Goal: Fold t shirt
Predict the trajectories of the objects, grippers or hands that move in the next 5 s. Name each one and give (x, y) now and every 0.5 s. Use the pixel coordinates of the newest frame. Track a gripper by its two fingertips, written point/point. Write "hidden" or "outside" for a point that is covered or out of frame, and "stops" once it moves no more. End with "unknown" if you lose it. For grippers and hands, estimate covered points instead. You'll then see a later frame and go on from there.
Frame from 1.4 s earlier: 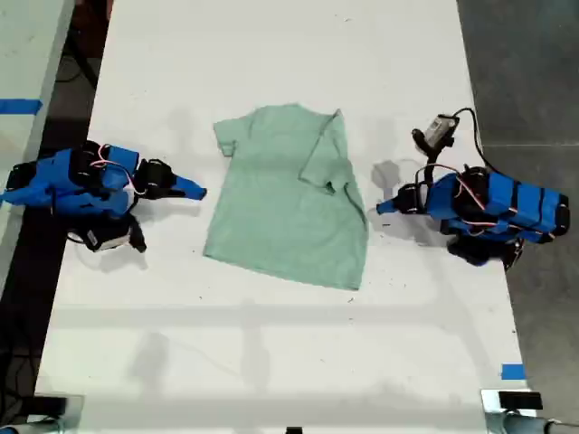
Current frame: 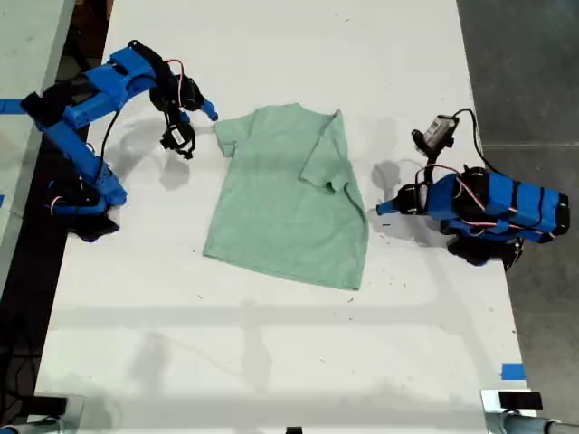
robot's left gripper: (197, 115)/(213, 113) (211, 119)/(228, 118) (217, 131)/(218, 131) (236, 124)/(237, 124) (272, 160)/(273, 160) (277, 149)/(287, 148) (201, 109)/(201, 108) (201, 165)/(201, 165) (202, 175)/(202, 175) stops

